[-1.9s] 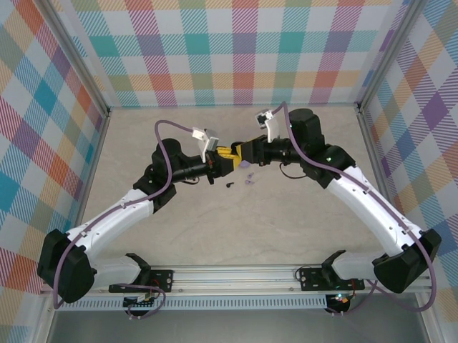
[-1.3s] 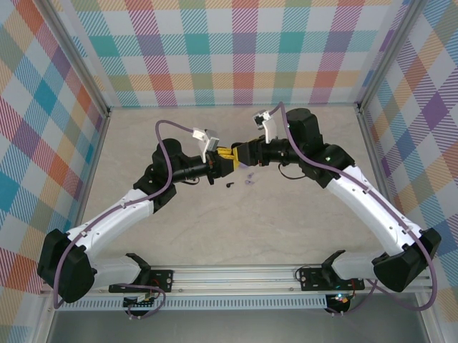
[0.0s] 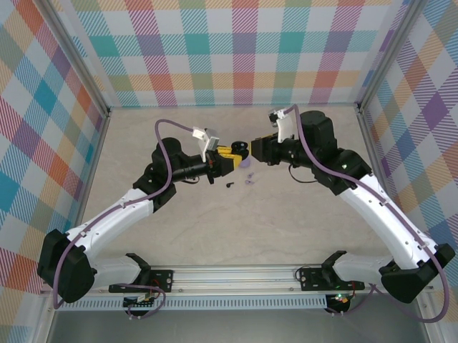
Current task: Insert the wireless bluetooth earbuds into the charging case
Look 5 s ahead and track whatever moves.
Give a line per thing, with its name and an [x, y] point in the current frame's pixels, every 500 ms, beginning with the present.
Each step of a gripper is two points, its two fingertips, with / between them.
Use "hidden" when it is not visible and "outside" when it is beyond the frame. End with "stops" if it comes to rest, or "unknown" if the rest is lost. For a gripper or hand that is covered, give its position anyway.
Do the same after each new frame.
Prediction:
black round charging case: [240, 150] [240, 151] [240, 152] [240, 152] [240, 153] [235, 152] [229, 154] [223, 158] stops
black earbud: [237, 147] [237, 148] [237, 149] [237, 149] [237, 150] [232, 149] [226, 151] [219, 154] stops
robot's left gripper: [238, 153]/[240, 156] [238, 154]/[240, 157] [238, 155]/[240, 158] [238, 156]/[240, 159] [238, 157]/[240, 160] [233, 155]/[235, 158] [223, 159]/[226, 162] [218, 162]/[221, 166] stops
robot's right gripper: [252, 142]/[258, 139] [250, 147]/[252, 146] [246, 148]/[249, 147] [246, 147]/[248, 146] [243, 149]/[247, 147] [264, 141]/[271, 140] [249, 162]/[256, 162] [235, 175]/[238, 176] [232, 179]/[234, 179] [233, 180]/[234, 180] [233, 184]/[234, 184]

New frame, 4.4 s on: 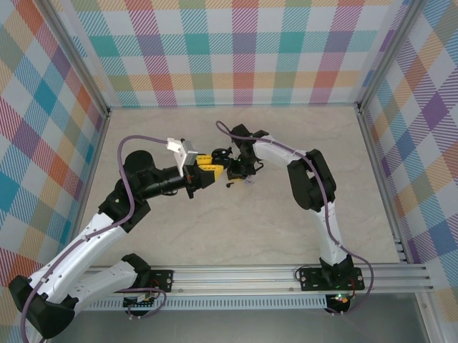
black earbud: [230, 184] [229, 186] [228, 188] [227, 190] [227, 190] [227, 189] [227, 190] [231, 190] [243, 190] [249, 193] [249, 194]
robot's right gripper: [233, 179]/[234, 179] [233, 182]/[234, 182] [232, 188]/[234, 188] [231, 188]/[238, 187] [222, 178]/[231, 179] [225, 186]/[233, 186] [225, 187]/[233, 187] [228, 187]/[233, 187] [243, 187]/[247, 186] [246, 193]/[251, 190] [245, 191]/[254, 189]

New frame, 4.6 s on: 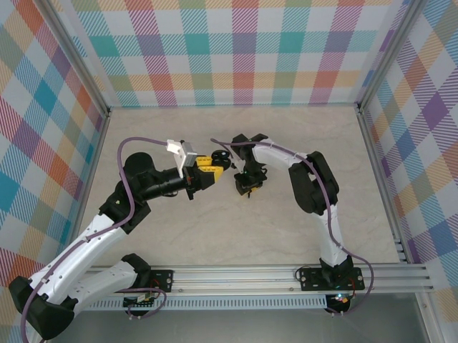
black round charging case: [221, 159] [221, 159] [222, 159] [222, 159] [222, 159] [222, 159] [221, 159] [220, 159] [219, 159] [225, 162] [231, 165]
black earbud: [217, 155] [217, 155] [217, 155] [218, 155] [218, 155] [218, 155] [217, 155] [216, 156] [215, 156] [222, 159] [228, 161]
robot's left gripper: [218, 163]/[220, 167] [218, 163]/[220, 167] [219, 163]/[221, 167] [219, 163]/[221, 167] [219, 163]/[221, 167] [219, 163]/[221, 167] [219, 163]/[221, 166] [216, 158]/[219, 159] [216, 161]/[220, 162] [220, 166]/[224, 167] [228, 167]/[231, 169]
robot's right gripper: [246, 193]/[252, 190] [246, 191]/[255, 189] [246, 188]/[255, 188] [244, 191]/[252, 190] [245, 192]/[252, 191] [246, 192]/[252, 191] [248, 191]/[252, 191] [256, 183]/[259, 183] [255, 175]/[259, 175] [255, 161]/[259, 160] [247, 151]/[252, 151]

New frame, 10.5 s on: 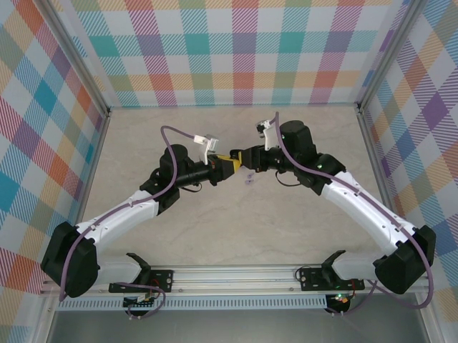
robot's right gripper: [242, 153]/[246, 152] [241, 155]/[245, 153] [240, 157]/[244, 155] [239, 158]/[245, 155] [239, 158]/[246, 155] [239, 159]/[249, 154] [243, 158]/[253, 154] [246, 157]/[256, 153] [258, 150]/[265, 149] [251, 153]/[251, 153] [248, 153]/[248, 153]

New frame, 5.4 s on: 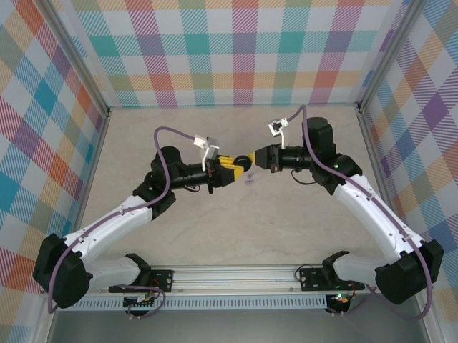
black round charging case: [242, 164] [233, 164] [223, 165] [214, 167] [211, 171] stops
robot's left gripper: [240, 164]/[242, 167] [233, 154]/[236, 154] [220, 163]/[223, 162] [213, 169]/[216, 168] [208, 173]/[214, 171] [196, 169]/[210, 167] [222, 154]/[232, 151] [233, 151]/[242, 148] [239, 153]/[247, 149] [238, 161]/[246, 158] [234, 164]/[243, 161]
robot's right gripper: [251, 154]/[252, 154] [268, 157]/[271, 157] [272, 160]/[275, 160] [271, 163]/[275, 163] [271, 164]/[275, 164] [267, 166]/[272, 166] [261, 163]/[267, 164] [256, 161]/[261, 163] [254, 161]/[258, 163] [251, 159]/[254, 161] [251, 158]/[255, 160]

